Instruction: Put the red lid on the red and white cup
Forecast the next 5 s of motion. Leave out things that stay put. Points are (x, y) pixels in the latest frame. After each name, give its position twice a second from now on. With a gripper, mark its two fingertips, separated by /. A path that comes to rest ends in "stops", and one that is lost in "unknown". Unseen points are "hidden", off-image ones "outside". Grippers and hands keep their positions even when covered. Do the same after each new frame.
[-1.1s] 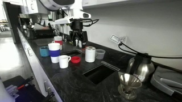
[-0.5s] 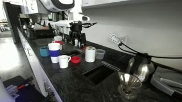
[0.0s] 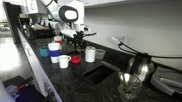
red lid: (75, 59) (75, 59) (75, 59) (75, 59) (76, 59) (78, 54) (75, 44) (68, 36) (62, 33) (57, 31) (54, 31)
gripper: (82, 53)/(76, 50) (82, 52)/(76, 49) (80, 56)/(75, 53) (81, 62)/(76, 58) (80, 62)/(78, 60) (82, 58)/(81, 57) (82, 46)/(81, 45) (69, 34)/(68, 34) (63, 33)/(62, 32) (63, 33)/(62, 32) (59, 31)/(58, 31)

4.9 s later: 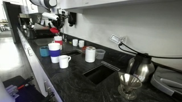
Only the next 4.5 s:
red lid: (54, 30) (54, 32) (55, 34) (55, 35) (56, 35) (58, 34) (59, 34) stops
gripper: (60, 32)/(59, 31) (60, 32)/(59, 32) (60, 36)/(59, 35) (61, 36)/(60, 36) (61, 35)/(60, 35) (63, 34)/(62, 34) (63, 35)/(62, 35) (63, 36)/(62, 36) (64, 36)/(60, 36) (66, 33)/(59, 33)

